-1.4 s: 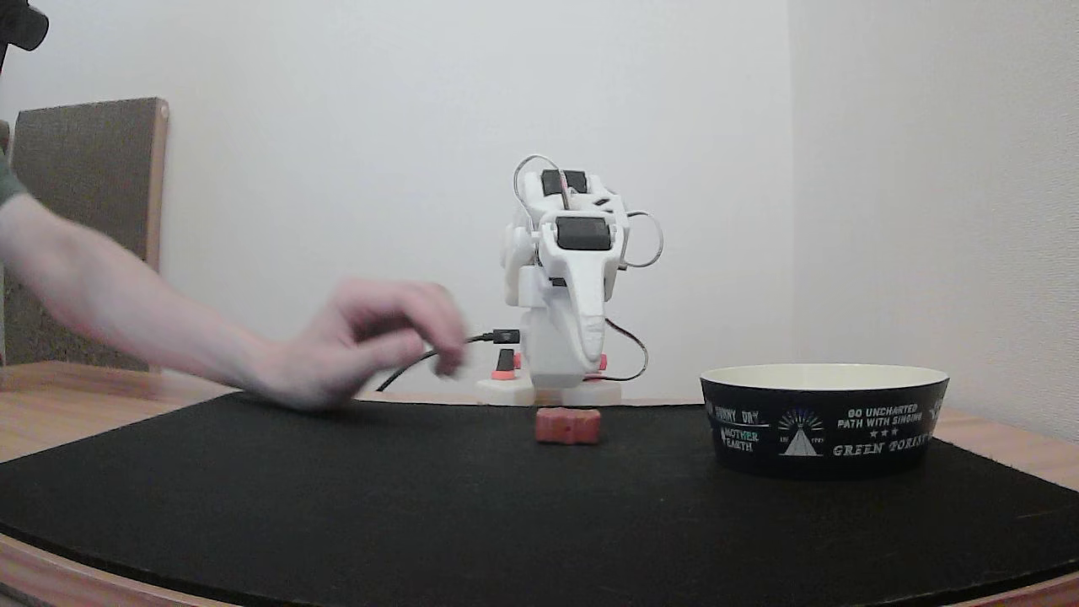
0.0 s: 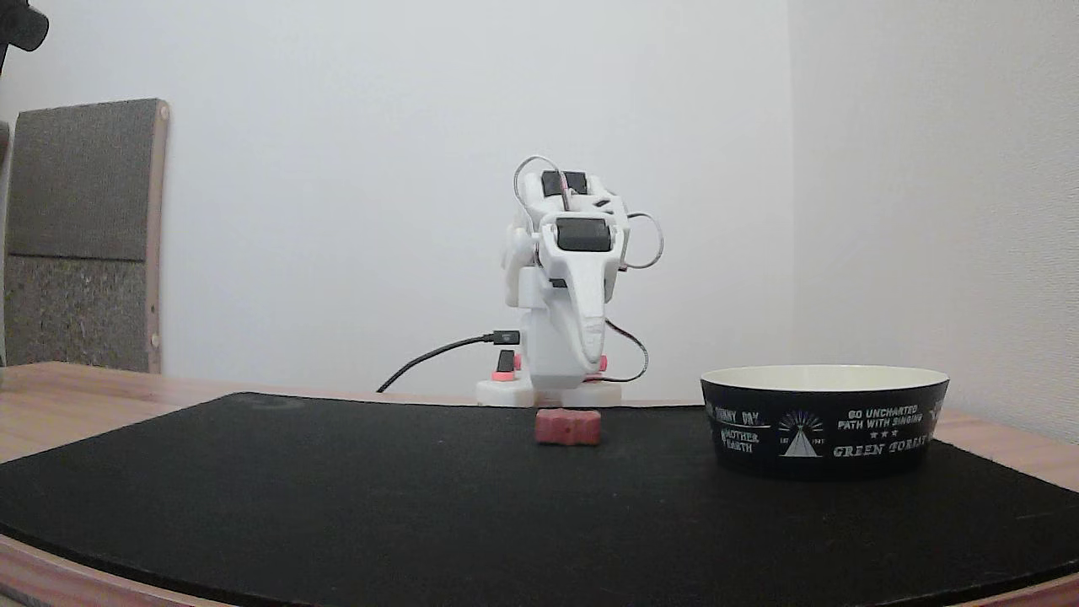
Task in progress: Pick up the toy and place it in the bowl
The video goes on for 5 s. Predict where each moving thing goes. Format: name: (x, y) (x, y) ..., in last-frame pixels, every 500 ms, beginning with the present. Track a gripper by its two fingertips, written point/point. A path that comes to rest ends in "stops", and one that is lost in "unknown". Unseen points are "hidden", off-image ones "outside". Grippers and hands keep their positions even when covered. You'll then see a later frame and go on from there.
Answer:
red toy block: (568, 427) (568, 427) (568, 427) (568, 427) (566, 419) (563, 409) (560, 400) (738, 303) hidden hidden hidden
white robot gripper: (593, 363)/(590, 369) (599, 343)/(587, 382) (604, 324)/(583, 395) (580, 393)/(575, 410) (579, 409)/(576, 412) (584, 413)/(579, 410) (588, 416)/(582, 408) (781, 291)/(742, 314) (826, 179)/(784, 332) (602, 303)/(602, 315) (593, 349)/(593, 361)

